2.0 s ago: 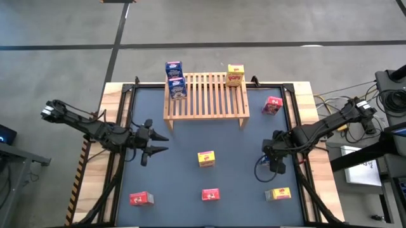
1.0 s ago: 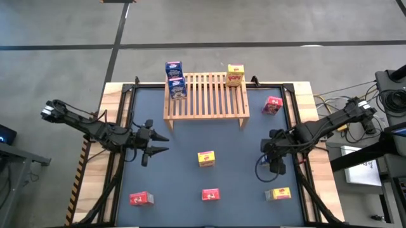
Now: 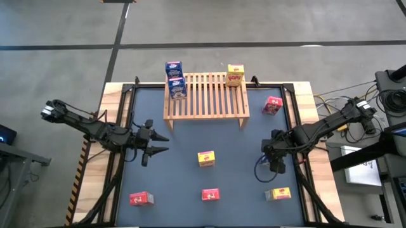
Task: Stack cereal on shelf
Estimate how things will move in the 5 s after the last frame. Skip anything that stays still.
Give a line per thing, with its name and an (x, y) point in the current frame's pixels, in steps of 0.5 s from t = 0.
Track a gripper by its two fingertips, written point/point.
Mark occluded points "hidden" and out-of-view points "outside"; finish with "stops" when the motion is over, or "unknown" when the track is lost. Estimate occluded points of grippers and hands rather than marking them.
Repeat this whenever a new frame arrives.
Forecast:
blue cereal box: (268, 160) (268, 160) (252, 147) (224, 135) (202, 134) (199, 131) (198, 131) (198, 131) (190, 125) (181, 117) (174, 110)
robot's left gripper: (169, 141)/(168, 148) (169, 141)/(168, 148) (169, 138)/(169, 145) (170, 132)/(171, 140) (176, 123)/(180, 137) (189, 123)/(193, 137) (195, 123)/(199, 137) (197, 126)/(199, 134) (196, 127)/(198, 133) (183, 120)/(184, 127) (173, 108)/(174, 115)
robot's right gripper: (269, 161)/(270, 152) (269, 160)/(269, 154) (256, 149)/(256, 143) (230, 138)/(229, 131) (208, 135)/(207, 129) (205, 133)/(204, 126) (205, 133)/(204, 126) (205, 133)/(204, 126) (205, 135)/(204, 122) (218, 131)/(216, 115) (221, 132)/(220, 116)

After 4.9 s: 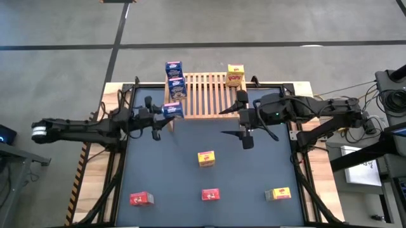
blue cereal box: (173, 111) (179, 106) stops
robot's left gripper: (173, 110)/(174, 116) (177, 106)/(178, 112) (176, 104)/(177, 110) (175, 106)/(176, 112) (179, 104)/(180, 111) (178, 104)/(180, 113) (174, 104)/(176, 113) (169, 106)/(171, 115) (160, 105)/(163, 114) (157, 108)/(159, 116) (156, 111)/(157, 120)
robot's right gripper: (221, 131)/(219, 115) (226, 132)/(225, 116) (227, 132)/(226, 117) (225, 133)/(224, 117) (225, 133)/(223, 118) (225, 134)/(223, 118) (225, 134)/(223, 118) (225, 134)/(223, 118) (222, 130)/(222, 115) (220, 119)/(222, 105) (220, 118)/(222, 104)

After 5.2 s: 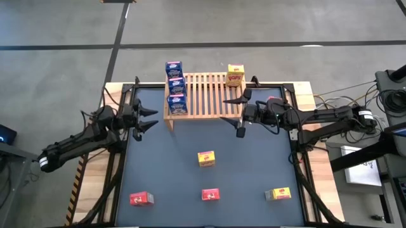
yellow cereal box: (206, 159) (206, 159) (206, 159) (206, 159) (206, 159) (206, 159) (206, 159) (206, 159) (208, 155) (212, 141) (217, 121)
robot's left gripper: (158, 112)/(158, 121) (158, 116)/(157, 124) (157, 118)/(156, 126) (156, 121)/(153, 131) (160, 118)/(159, 128) (162, 120)/(161, 129) stops
robot's right gripper: (220, 115)/(223, 102) (220, 114)/(223, 100) (218, 116)/(221, 103) (217, 130)/(216, 116) (214, 153)/(212, 141) (210, 160)/(208, 149) (208, 164)/(207, 153) (208, 162)/(207, 155) (208, 159)/(207, 151) (214, 143)/(212, 135) (219, 124)/(219, 116)

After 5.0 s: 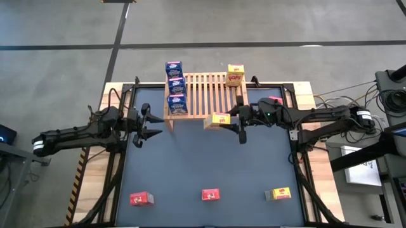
yellow cereal box: (217, 121) (219, 115) (223, 110) (228, 97) (234, 90) stops
robot's right gripper: (219, 124)/(219, 116) (220, 119)/(220, 111) (224, 112)/(225, 104) (229, 100)/(231, 92) (237, 93)/(238, 87) (236, 94)/(237, 87) (235, 93)/(235, 87) (234, 93)/(234, 87) (234, 93)/(235, 83) (237, 93)/(239, 83) (245, 94)/(247, 84)

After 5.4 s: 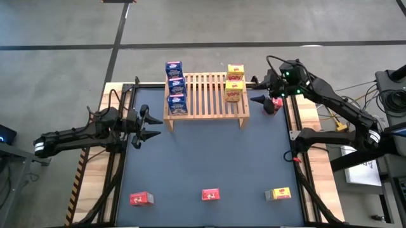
robot's left gripper: (163, 123)/(161, 132) (164, 124)/(163, 132) (165, 123)/(163, 131) (162, 126)/(160, 134) (161, 139)/(158, 147) (169, 154)/(166, 163) (176, 159)/(174, 169) (170, 156)/(168, 165) (165, 150)/(162, 159) (164, 147)/(162, 156) (165, 141)/(164, 154)
robot's right gripper: (250, 98)/(252, 89) (247, 113)/(247, 104) (245, 125)/(244, 115) (247, 136)/(245, 126) (244, 140)/(242, 130) (245, 136)/(244, 126) (260, 117)/(264, 108) (265, 110)/(271, 99) (268, 107)/(274, 97) stops

